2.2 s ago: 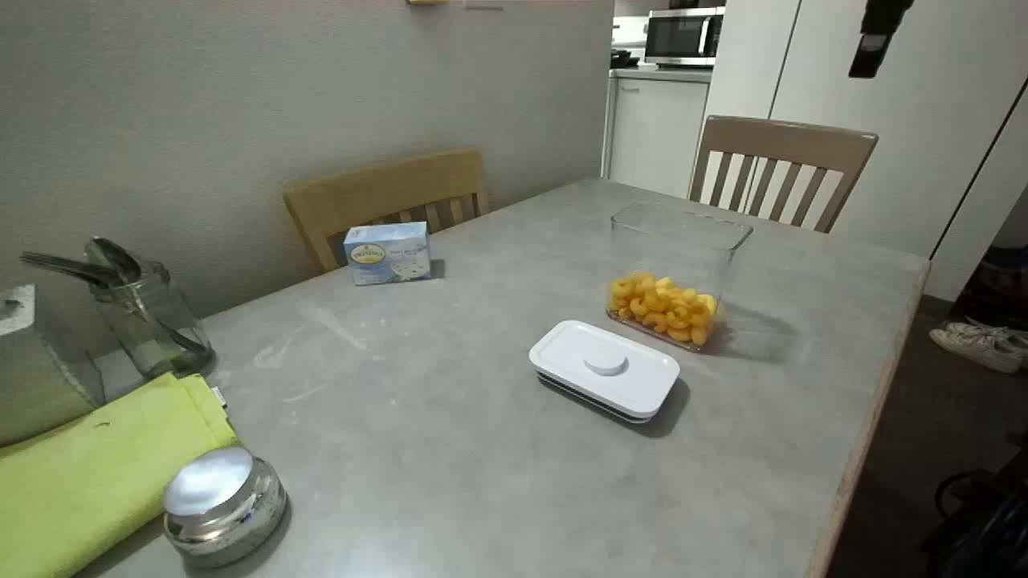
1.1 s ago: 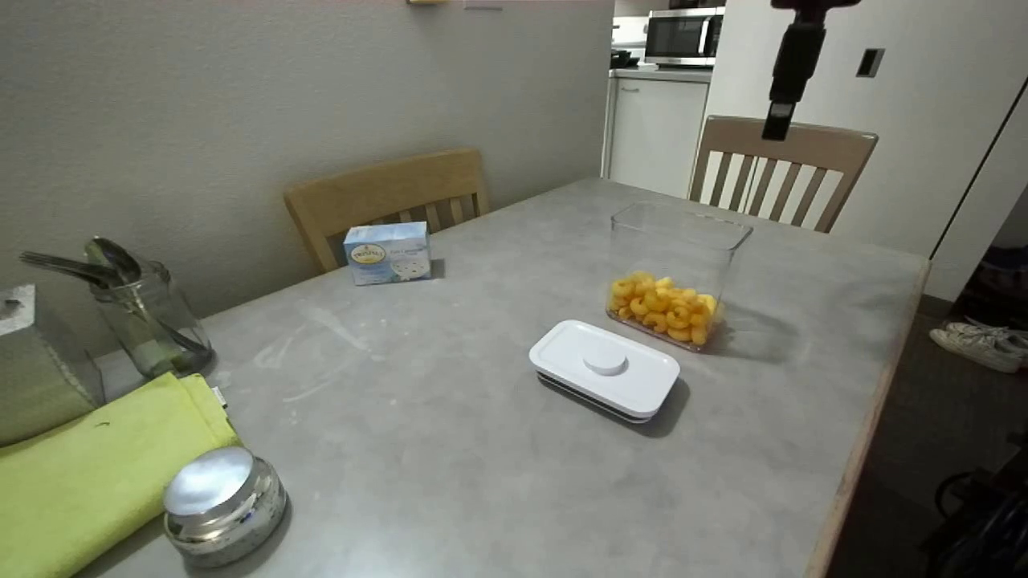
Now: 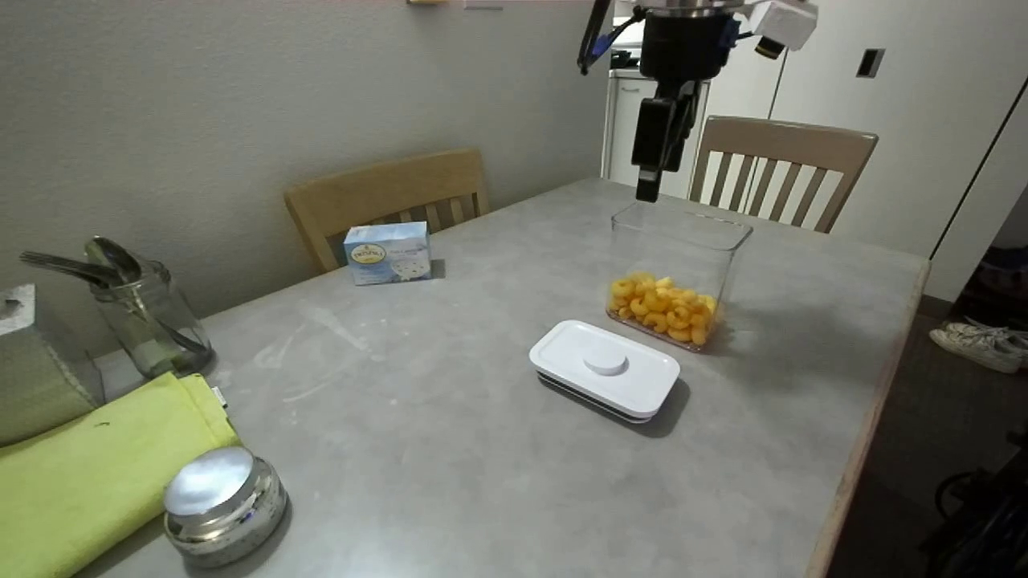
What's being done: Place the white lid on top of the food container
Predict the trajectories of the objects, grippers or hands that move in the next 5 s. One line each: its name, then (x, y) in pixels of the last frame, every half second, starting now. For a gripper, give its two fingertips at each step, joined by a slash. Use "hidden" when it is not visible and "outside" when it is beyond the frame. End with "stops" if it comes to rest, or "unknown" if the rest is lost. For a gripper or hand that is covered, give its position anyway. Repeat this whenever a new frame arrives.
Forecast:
white rectangular lid: (604, 371) (604, 371) (604, 371) (604, 371) (604, 371) (604, 371) (604, 371) (607, 369) (611, 367) (599, 323) (580, 264)
gripper: (666, 170)/(647, 198) (626, 189)/(606, 221) (603, 220)/(582, 256) (592, 255)/(564, 288) (607, 295)/(575, 331) (622, 324)/(588, 361) (618, 333)/(582, 369) (605, 341)/(582, 364) (607, 342)/(587, 362) (605, 316)/(588, 335) (580, 241)/(566, 257)

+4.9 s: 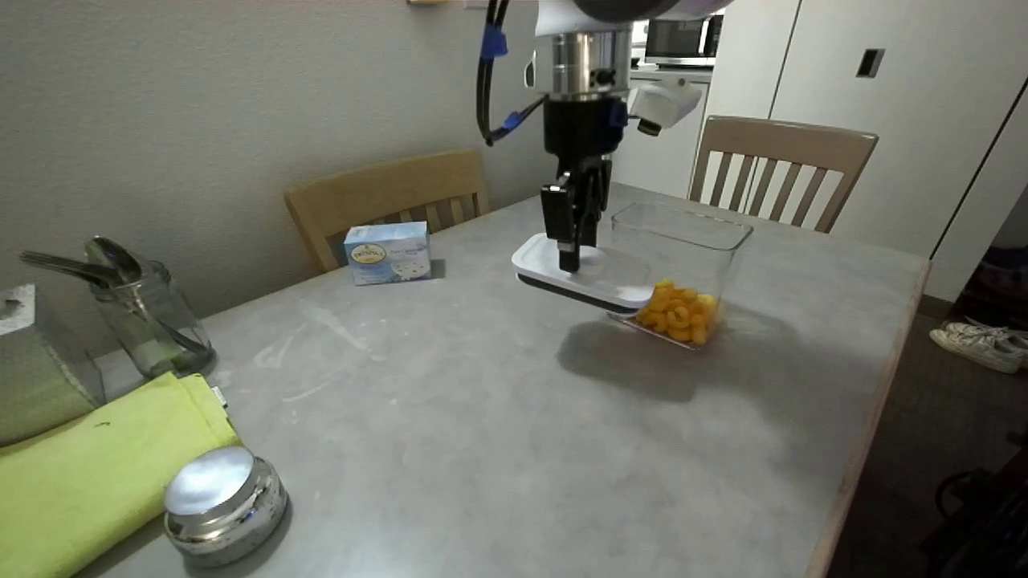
white rectangular lid: (583, 273) (583, 211) (610, 174) (643, 172) (676, 186) (681, 213) (676, 224) stops
gripper: (584, 251)/(570, 268) (581, 182)/(568, 199) (606, 150)/(593, 165) (654, 149)/(640, 162) (675, 166)/(659, 178) (680, 194)/(662, 207) (673, 206)/(655, 218) (674, 193)/(646, 211) (667, 177)/(646, 193) (664, 185)/(660, 189) (688, 199)/(688, 200)

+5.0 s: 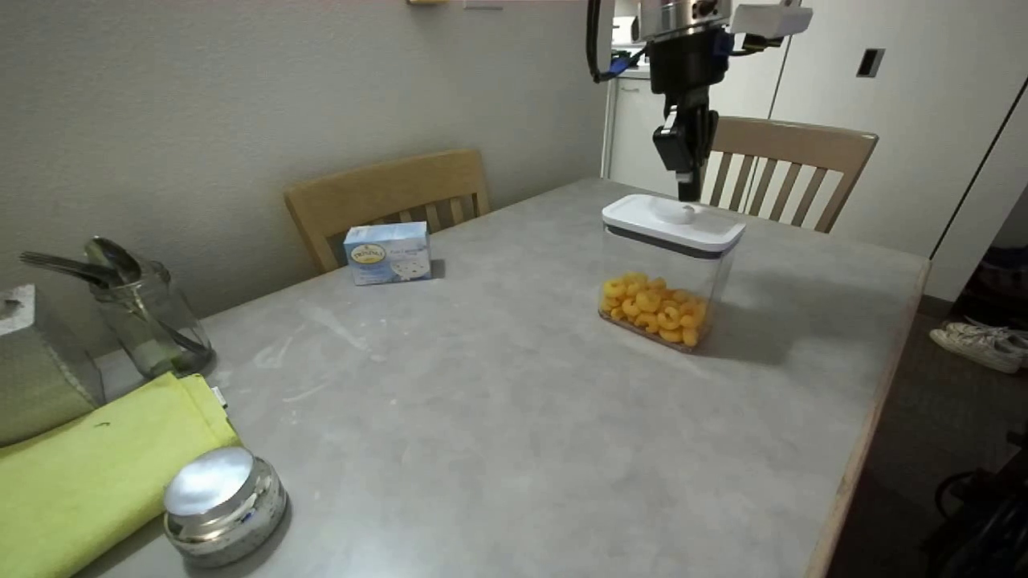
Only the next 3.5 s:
white rectangular lid: (673, 226) (673, 226) (671, 226) (661, 224) (648, 220) stops
clear food container with yellow snacks: (665, 279) (665, 279) (663, 279) (655, 276) (643, 269) stops
gripper: (688, 199)/(688, 200) (686, 203)/(686, 203) (684, 213)/(684, 213) (670, 220)/(670, 220) (660, 212)/(659, 212) (658, 183)/(658, 183) (658, 165)/(656, 167) (663, 156)/(653, 169)

